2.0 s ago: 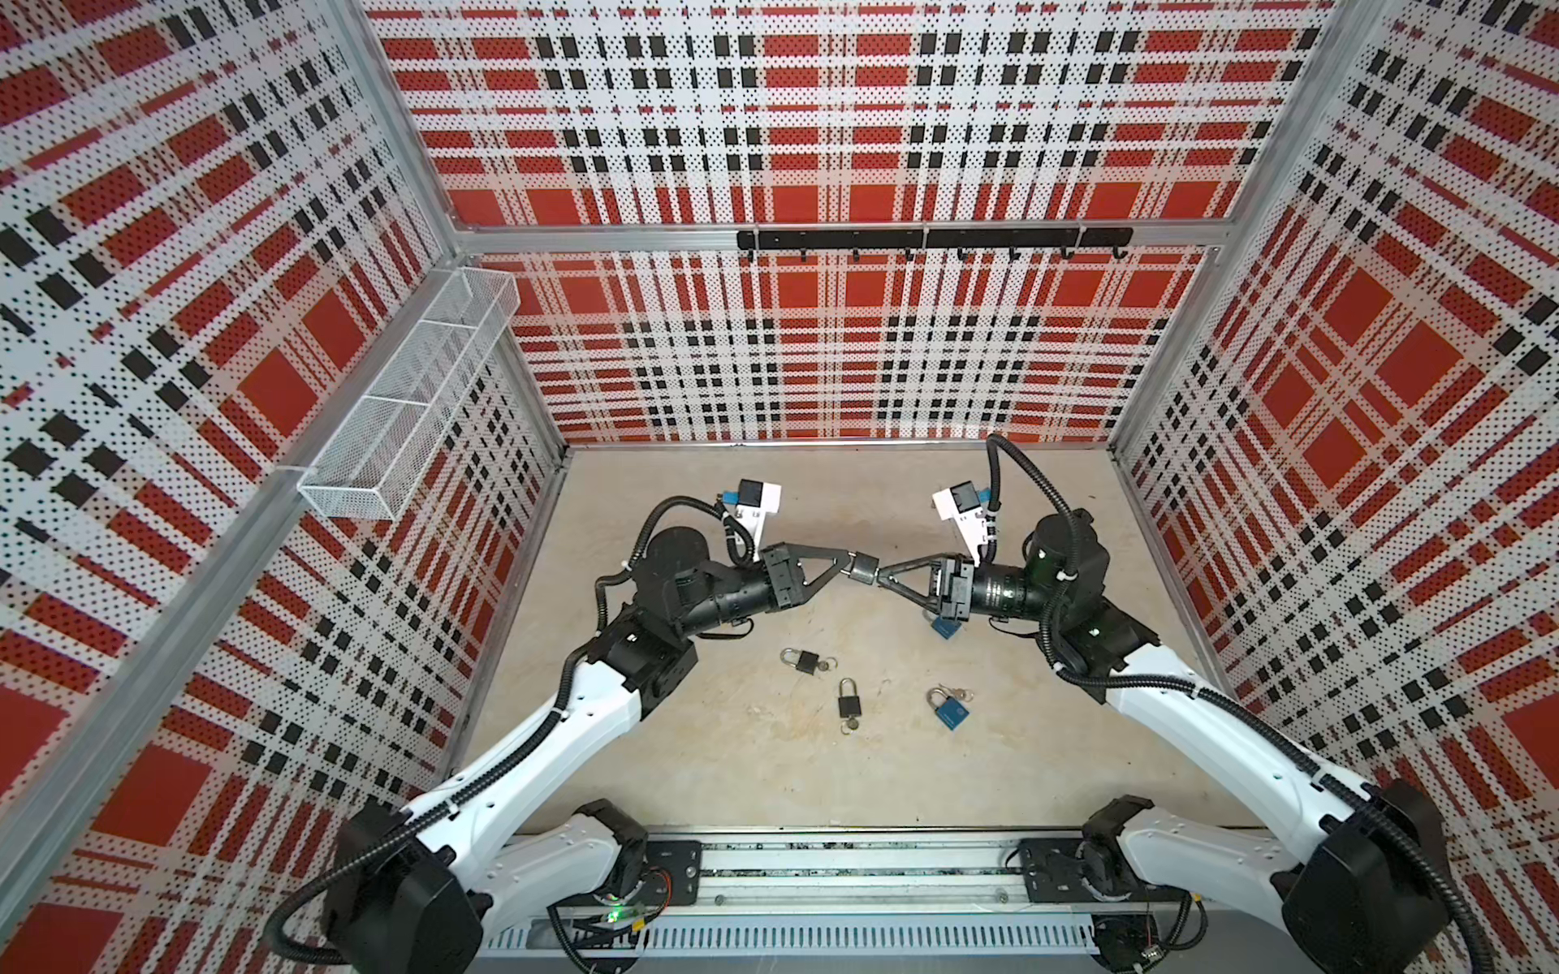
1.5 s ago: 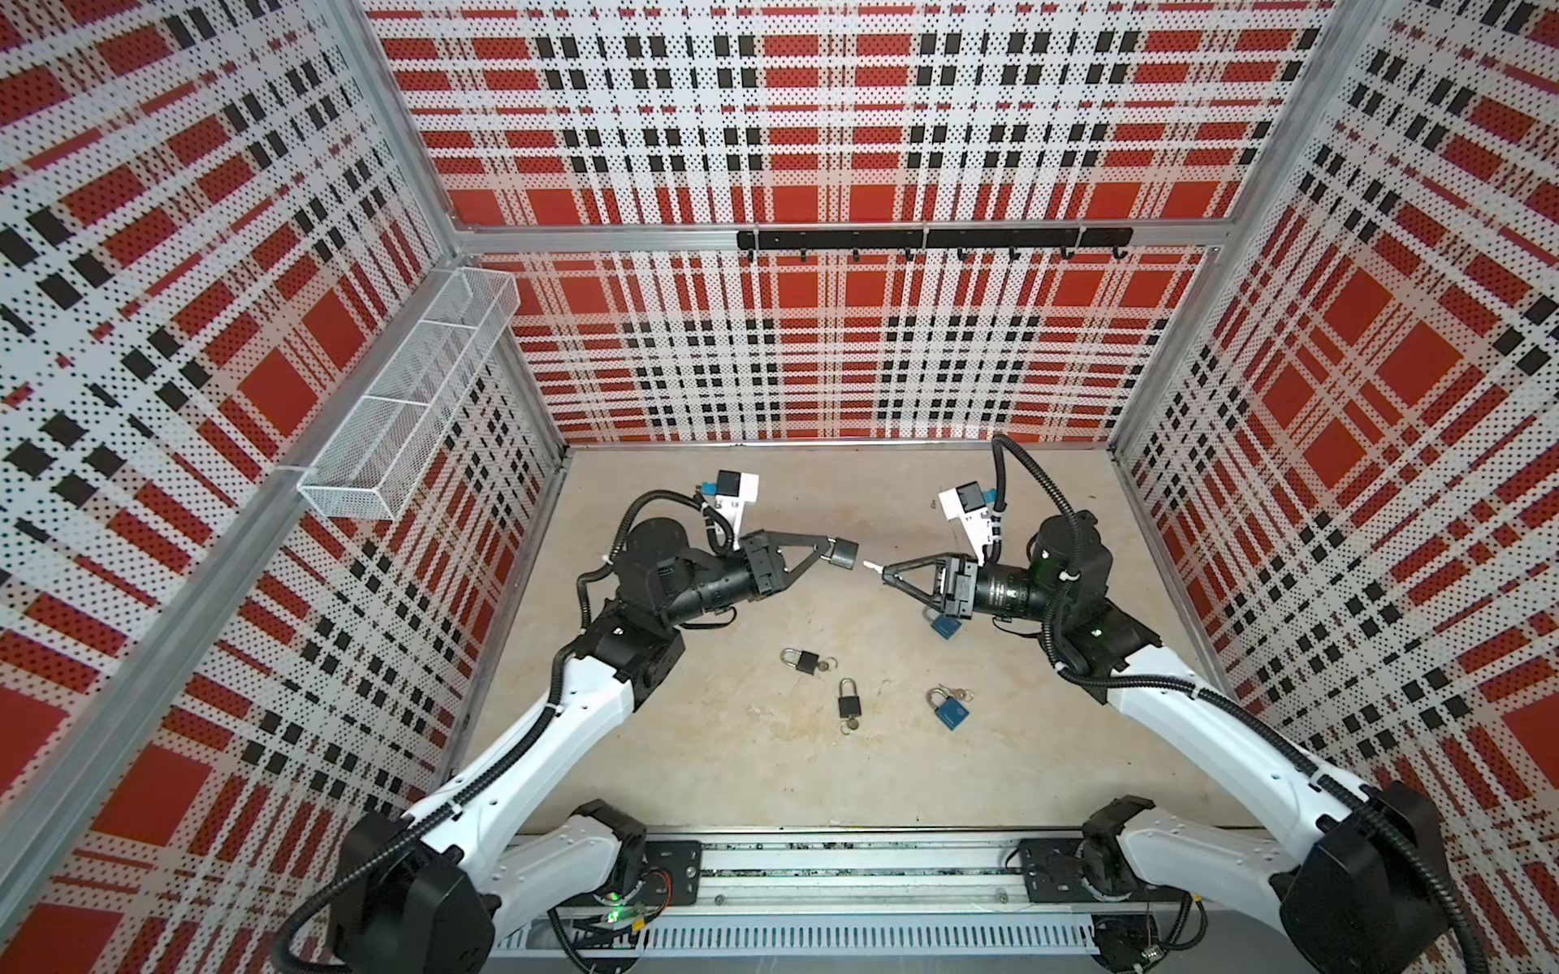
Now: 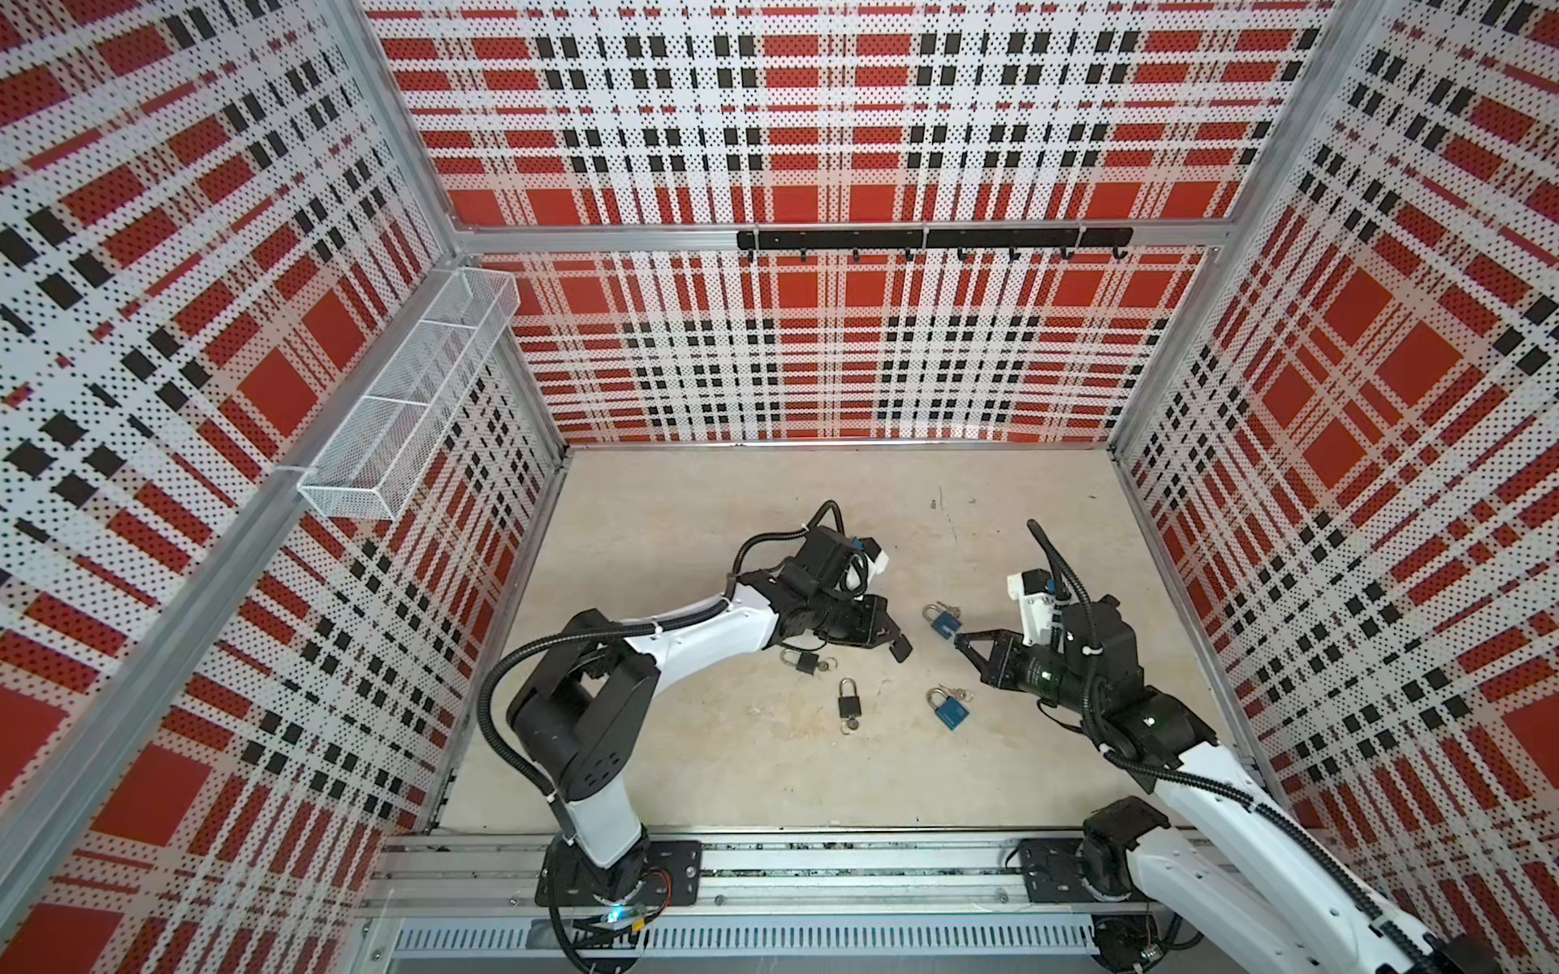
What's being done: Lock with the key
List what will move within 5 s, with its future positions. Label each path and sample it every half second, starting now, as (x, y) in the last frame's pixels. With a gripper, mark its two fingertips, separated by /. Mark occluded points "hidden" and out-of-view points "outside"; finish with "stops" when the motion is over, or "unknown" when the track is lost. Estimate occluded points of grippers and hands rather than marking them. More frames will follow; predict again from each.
small silver key: (955, 636) (955, 645) (952, 645) (947, 645) (935, 648) (921, 636) (899, 626) (892, 628) (889, 628) (889, 628) hidden
robot's left gripper: (896, 633)/(897, 633) (891, 636)/(893, 636) (885, 639)/(887, 639) (882, 630)/(891, 630) (864, 622)/(879, 622) (833, 599)/(849, 598) (783, 605)/(803, 603) (761, 614)/(782, 610) (759, 615)/(780, 611) (752, 614)/(772, 609) (734, 610)/(754, 604)
robot's right gripper: (957, 639)/(958, 639) (960, 650)/(961, 651) (957, 649)/(957, 650) (952, 652)/(953, 652) (941, 651)/(941, 651) (926, 642)/(926, 642) (900, 630)/(901, 630) (891, 632)/(894, 632) (889, 632)/(901, 633) (892, 617)/(906, 617) (858, 703)/(886, 695)

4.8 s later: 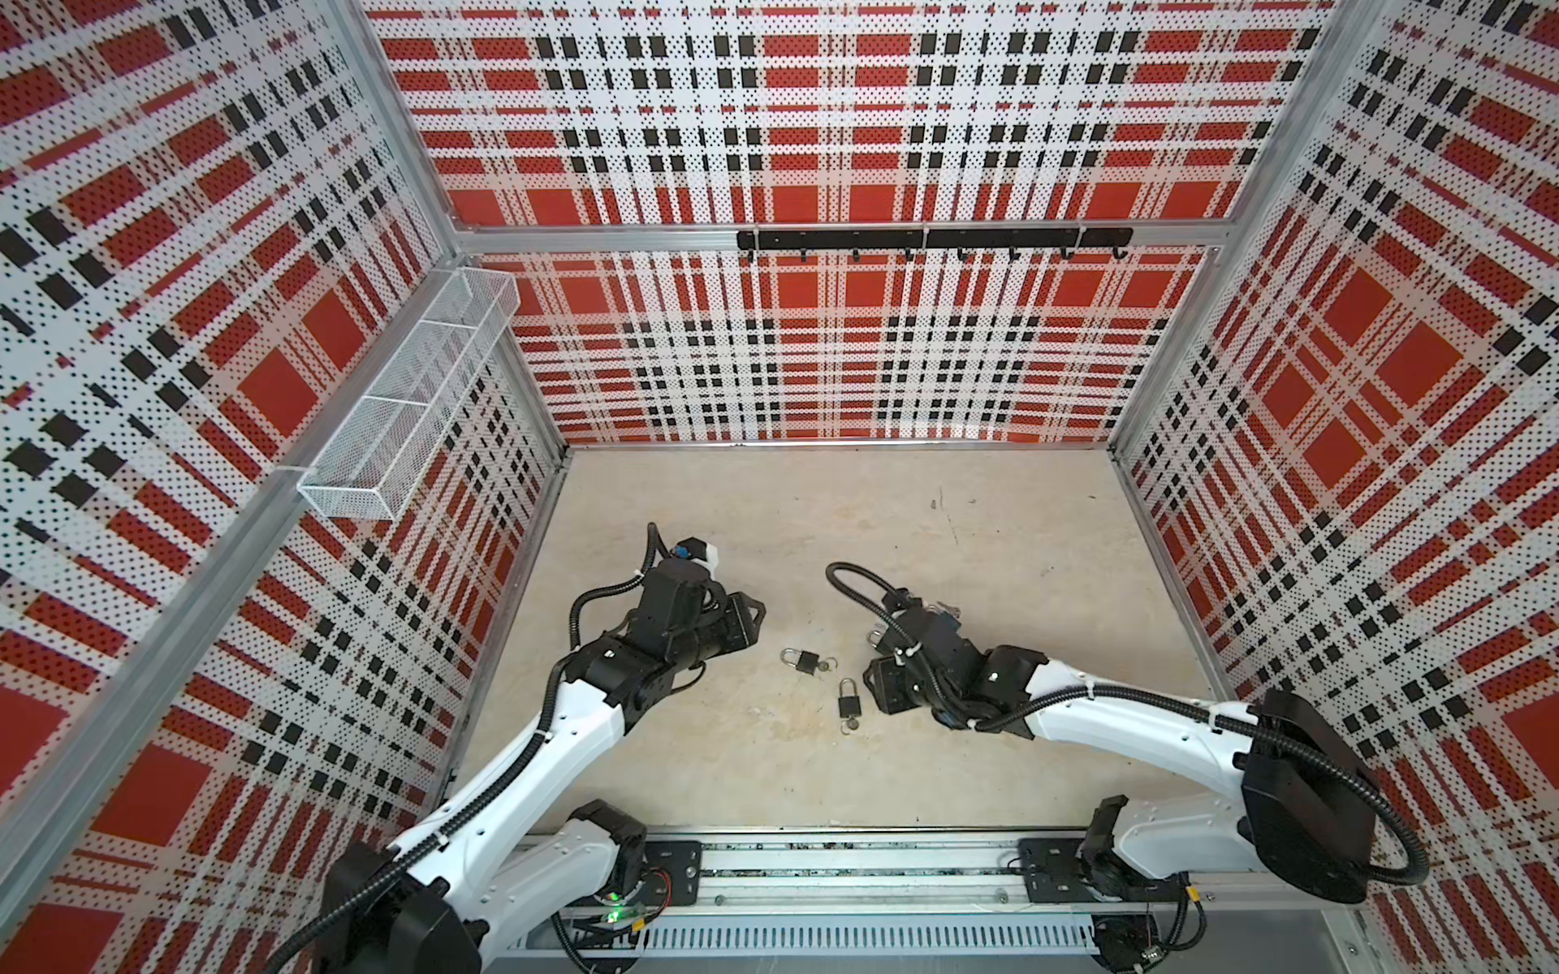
dark grey padlock: (850, 701) hidden hidden hidden hidden hidden hidden hidden (867, 640) stops
robot's left gripper: (741, 615)/(762, 609) (724, 607)/(746, 601) (700, 609)/(722, 600) (692, 608)/(714, 598) (694, 609)/(715, 600) (713, 615)/(728, 609) (782, 623)/(797, 622) (832, 631)/(846, 631) (849, 626)/(861, 626) stops
robot's right gripper: (868, 671)/(892, 666) (845, 710)/(875, 700) (841, 709)/(864, 701) (840, 709)/(862, 702) (844, 709)/(860, 704) (852, 673)/(869, 666) (865, 657)/(882, 647) stops

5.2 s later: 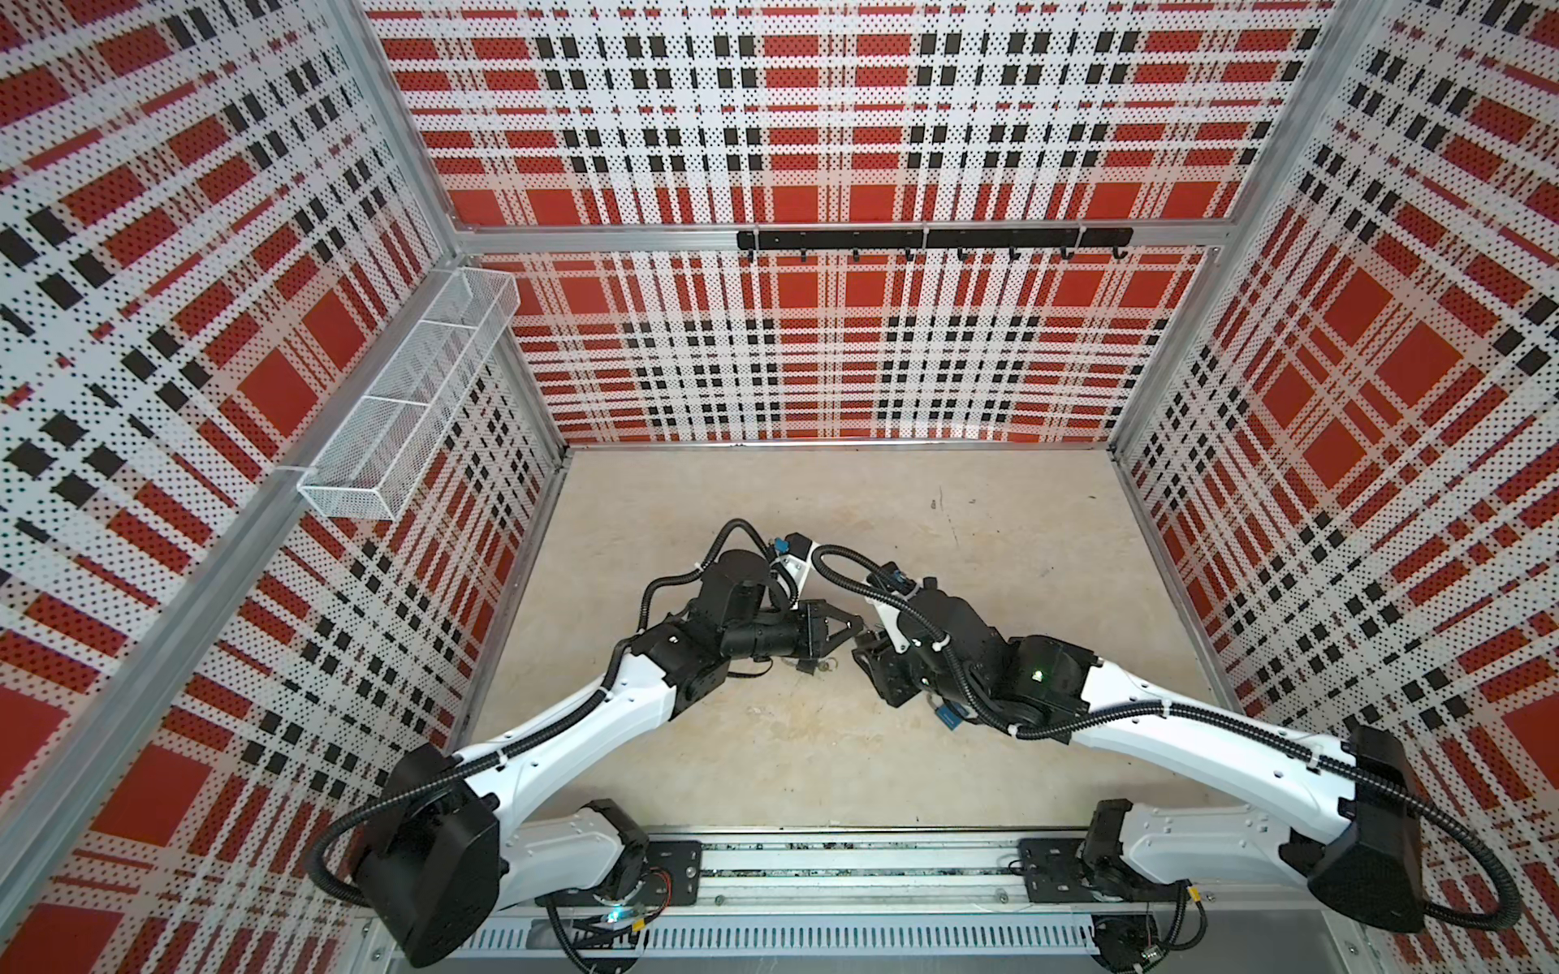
dark grey padlock: (865, 638) (860, 614) (872, 599) (873, 596) (877, 594) (877, 592) (876, 591) (872, 594) (872, 614) stops
robot's left gripper: (860, 626)/(861, 626) (849, 604)/(850, 603) (857, 591)/(858, 590) (858, 588)/(859, 587) (865, 587)/(866, 586) (867, 583)/(868, 582) (866, 581)/(867, 580) (817, 564)/(830, 557) (831, 595)/(841, 594) (850, 609)/(856, 607) (854, 611)/(859, 610)
robot's right gripper: (857, 651)/(881, 636) (900, 627)/(925, 615) (901, 616)/(919, 601) (877, 617)/(894, 601) (876, 602)/(882, 595) (876, 602)/(883, 594) (877, 600)/(881, 596) (877, 605)/(881, 602) (884, 628)/(886, 626) stops

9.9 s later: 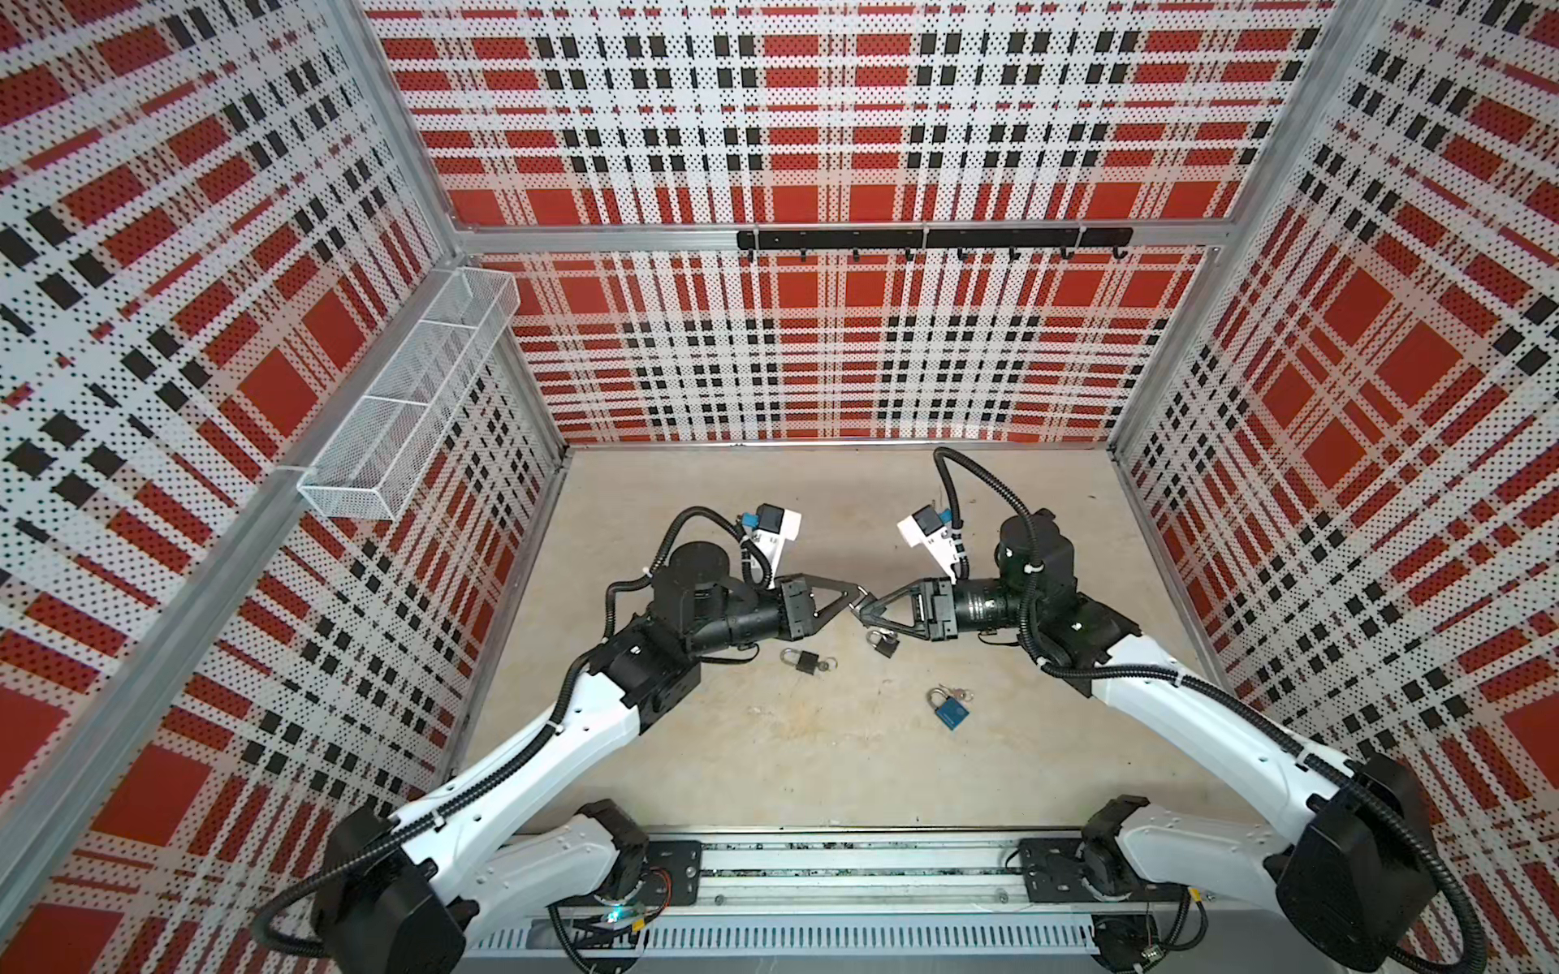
dark grey padlock: (867, 609) (846, 609) (834, 606) (836, 599) (835, 595) (827, 589) (819, 583) (818, 605) (831, 669) (848, 709) (869, 721)
small silver key: (887, 621) (867, 621) (855, 618) (856, 612) (858, 610) (860, 612) (861, 615) (870, 632) (891, 671) (908, 691) (916, 697)
robot's left gripper: (858, 596)/(860, 596) (842, 604)/(844, 604) (817, 587)/(818, 586) (822, 586)/(823, 586) (822, 581)/(823, 581) (815, 580)/(816, 580) (803, 571)/(804, 570) (798, 578)/(799, 577) (830, 656)/(832, 656) (844, 696)/(846, 696) (863, 712)/(865, 712)
robot's right gripper: (860, 616)/(861, 616) (851, 612)/(853, 608) (859, 621)/(861, 616) (854, 615)/(855, 613) (853, 613)/(853, 613) (852, 610)/(852, 610) (862, 616)/(862, 616) (878, 623)/(878, 623) (898, 674)/(898, 674) (917, 697)/(918, 697) (921, 705)/(921, 705)

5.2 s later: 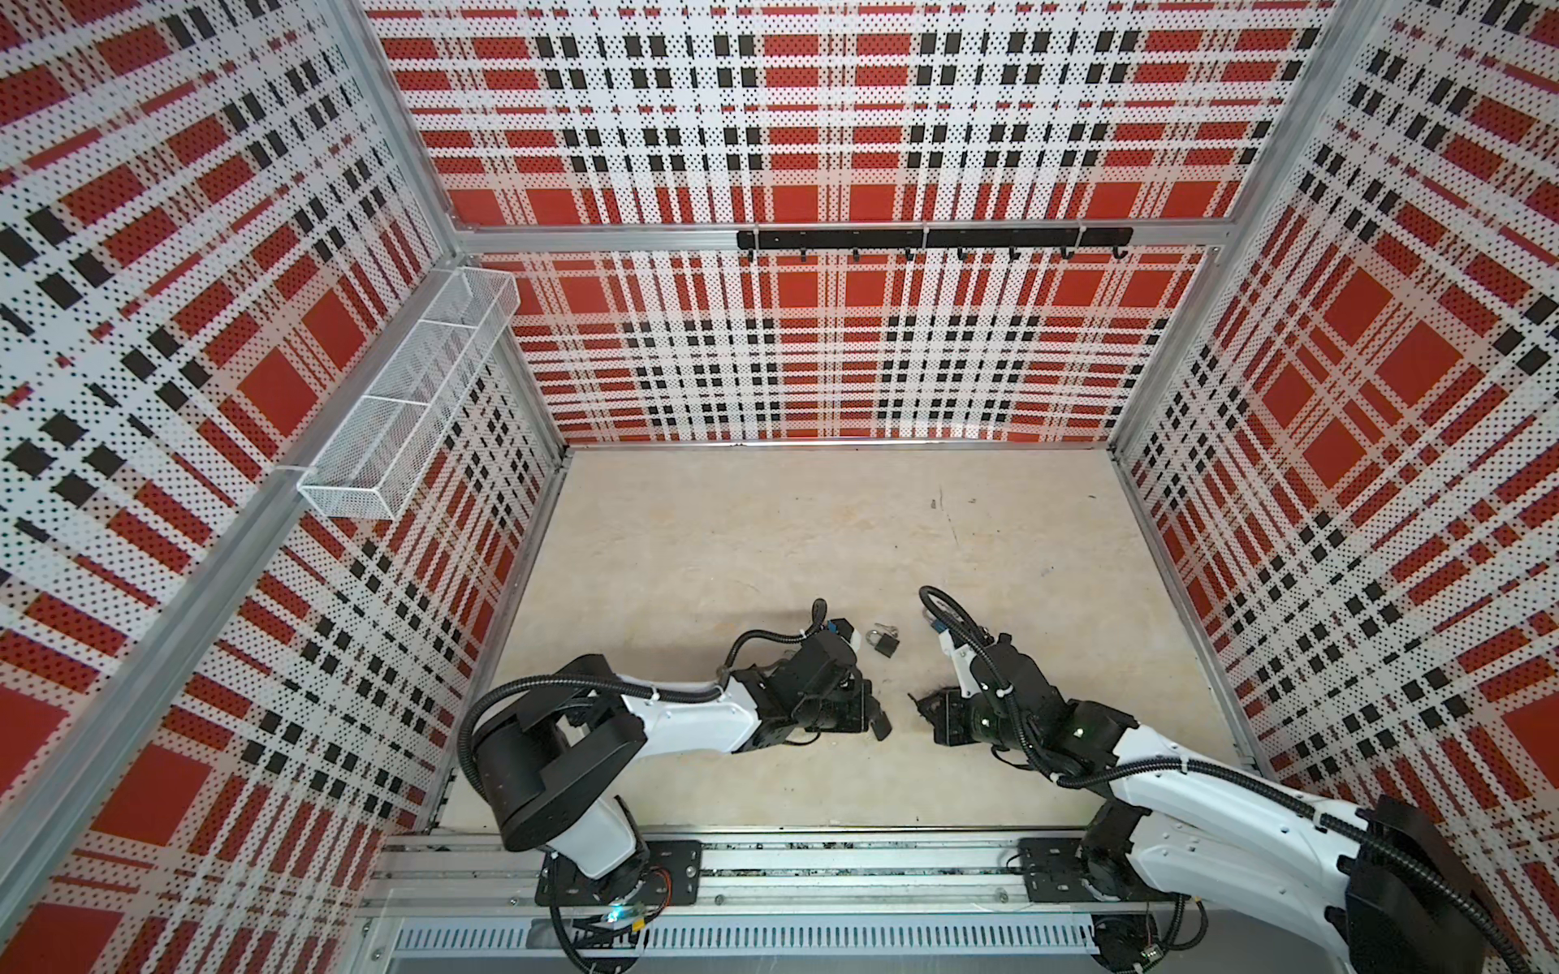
robot's left gripper: (876, 710)/(878, 710) (885, 705)/(890, 705) (872, 700)/(887, 700) (851, 682)/(868, 682) (807, 675)/(825, 673) (786, 669)/(803, 667) (723, 654)/(742, 646) (699, 664)/(716, 653) (691, 665)/(706, 654) stops
robot's right gripper: (921, 705)/(921, 705) (919, 706)/(919, 706) (916, 709)/(916, 708) (905, 708)/(905, 708) (898, 707)/(904, 706) (890, 691)/(904, 688) (845, 659)/(864, 649) (799, 657)/(821, 641) (797, 666)/(817, 649) stops

